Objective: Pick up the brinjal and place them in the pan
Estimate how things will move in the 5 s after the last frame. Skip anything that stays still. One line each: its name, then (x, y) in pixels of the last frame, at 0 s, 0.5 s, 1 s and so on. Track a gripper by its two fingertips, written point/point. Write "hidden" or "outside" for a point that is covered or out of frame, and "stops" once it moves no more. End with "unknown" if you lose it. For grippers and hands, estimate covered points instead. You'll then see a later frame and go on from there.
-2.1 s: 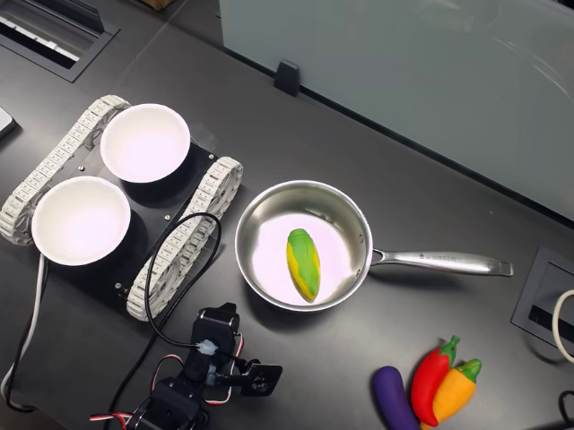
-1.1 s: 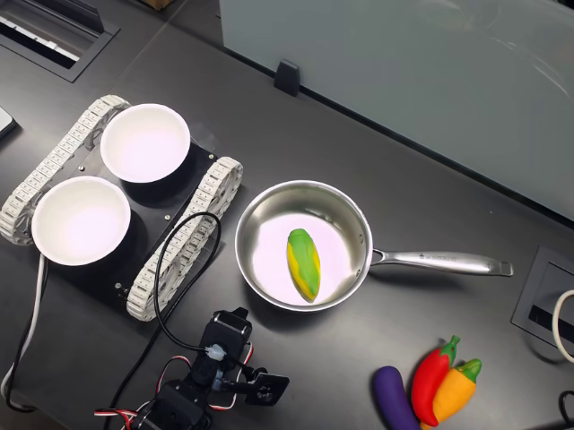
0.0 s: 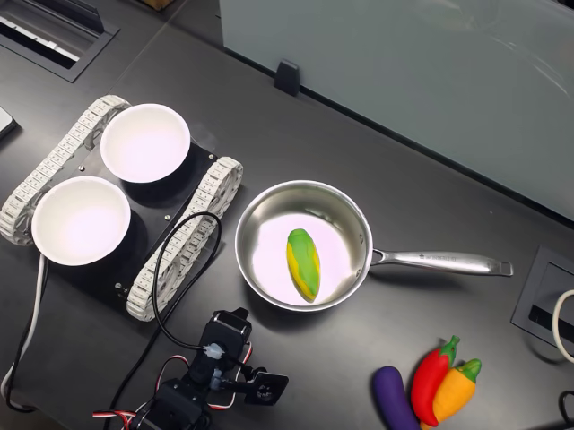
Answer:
robot's right gripper: (243, 311)/(242, 313) (248, 313)/(247, 315) (259, 319)/(258, 320) (264, 324)/(263, 325) (268, 327)/(267, 328) (288, 341)/(287, 341) (326, 357)/(322, 358) (378, 369)/(346, 371) (407, 390)/(354, 387) (416, 402)/(356, 395) (417, 412)/(358, 404)

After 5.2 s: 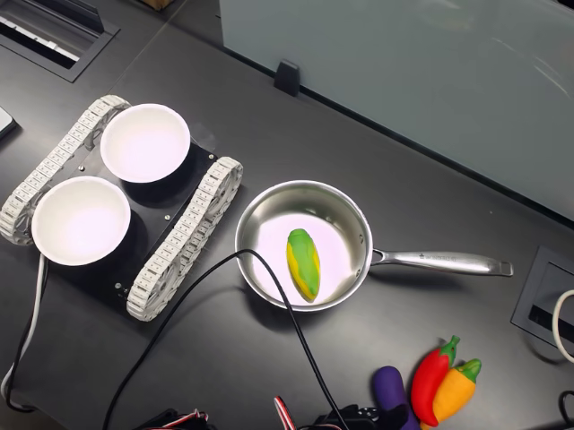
red toy chili pepper: (430, 381) (430, 381) (430, 381) (430, 381) (430, 381) (430, 380) (430, 379) (429, 378) (426, 377) (424, 372) (424, 353)
robot's right gripper: (417, 414)/(359, 406) (431, 420)/(372, 411) (429, 422)/(371, 414) (427, 424)/(371, 417) (416, 424)/(363, 417) (420, 422)/(369, 416) (423, 417)/(373, 413) (419, 411)/(371, 409) (414, 411)/(368, 409) (406, 406)/(365, 407) (395, 386)/(356, 390)

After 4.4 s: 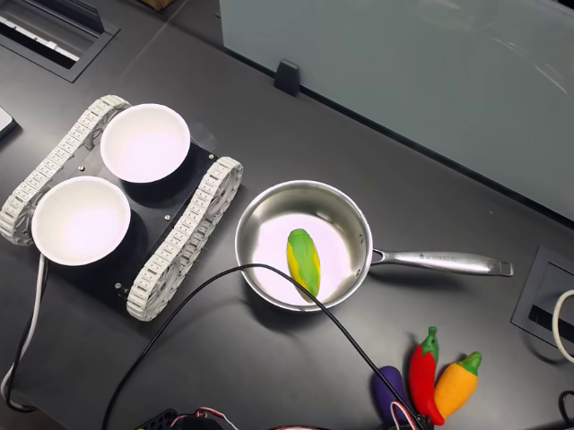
purple toy eggplant: (398, 408) (396, 408) (393, 408) (388, 409) (387, 411) (385, 413) (373, 416) (371, 417) (380, 415) (390, 405) (399, 390)
red toy chili pepper: (424, 376) (424, 357) (424, 341) stops
robot's right gripper: (413, 408)/(370, 407) (395, 386)/(356, 390) (404, 401)/(357, 403) (400, 411)/(352, 411) (387, 415)/(359, 414) (376, 415)/(364, 415) (366, 414)/(356, 414) (381, 411)/(370, 411) (394, 414)/(383, 414) (408, 413)/(397, 413) (416, 396)/(406, 395)

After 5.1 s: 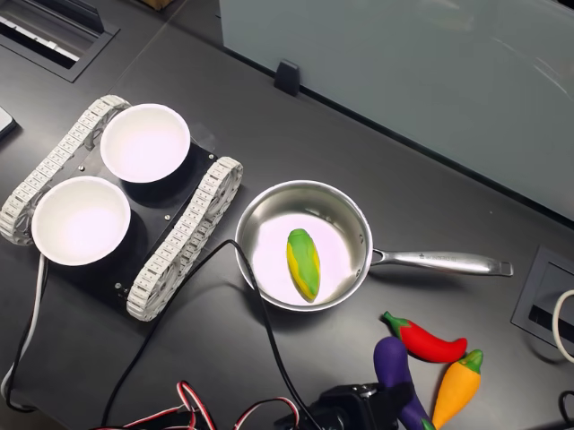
purple toy eggplant: (401, 387) (386, 354) (364, 316) (336, 275) (314, 243) (310, 242) (311, 243) (312, 244) (312, 242) (318, 224) (321, 216)
yellow and green toy corn: (303, 264) (303, 264) (303, 264) (303, 264) (303, 264) (303, 264) (303, 264) (303, 264) (303, 264) (319, 262) (327, 261)
robot's right gripper: (415, 389)/(405, 388) (396, 344)/(388, 344) (360, 293)/(353, 295) (326, 250)/(321, 254) (317, 234)/(312, 239) (312, 235)/(306, 241) (313, 237)/(308, 243) (314, 239)/(309, 245) (321, 229)/(305, 247) (314, 214)/(290, 245) (316, 201)/(277, 252)

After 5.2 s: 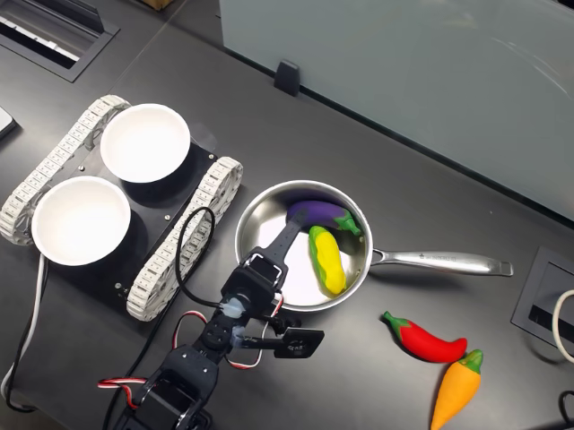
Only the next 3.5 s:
robot's right gripper: (311, 201)/(273, 252) (296, 219)/(273, 253) (285, 230)/(272, 251) (264, 252)/(263, 254) (257, 267)/(256, 268) (251, 288)/(250, 289) (246, 309)/(245, 311) (245, 312)/(244, 313)

